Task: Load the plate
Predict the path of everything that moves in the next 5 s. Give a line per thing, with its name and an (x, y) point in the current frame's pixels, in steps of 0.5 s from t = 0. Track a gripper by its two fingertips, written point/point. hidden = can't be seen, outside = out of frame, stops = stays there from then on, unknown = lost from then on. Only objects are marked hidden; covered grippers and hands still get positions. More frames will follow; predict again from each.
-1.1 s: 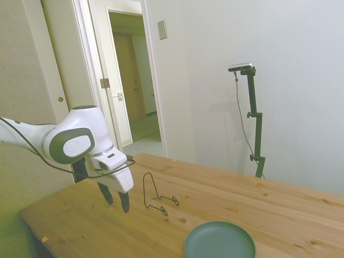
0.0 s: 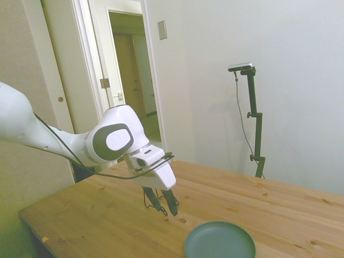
green plate: (220, 248) (220, 248) (220, 248) (220, 248) (219, 248) (212, 245) (196, 241) (177, 217) (161, 188) (150, 169) (149, 167)
gripper: (174, 211)/(159, 207) (193, 228)/(178, 224) (199, 237)/(183, 233) (200, 238)/(184, 234) (195, 237)/(184, 234) (189, 236)/(185, 234) (177, 222)/(177, 222) (159, 196)/(159, 196) (147, 160)/(147, 160) (138, 145)/(138, 145) (140, 143)/(140, 143)

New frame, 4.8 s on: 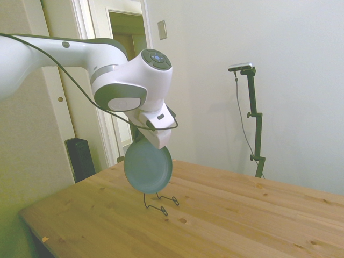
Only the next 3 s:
green plate: (148, 166) (151, 170) (152, 175) (154, 180) (153, 177) (154, 181) (154, 182)
gripper: (137, 140)/(137, 140) (141, 147)/(141, 147) (143, 152)/(143, 152) (144, 157)/(144, 157) (144, 155)/(144, 155) (145, 159)/(145, 159) (145, 160)/(145, 160)

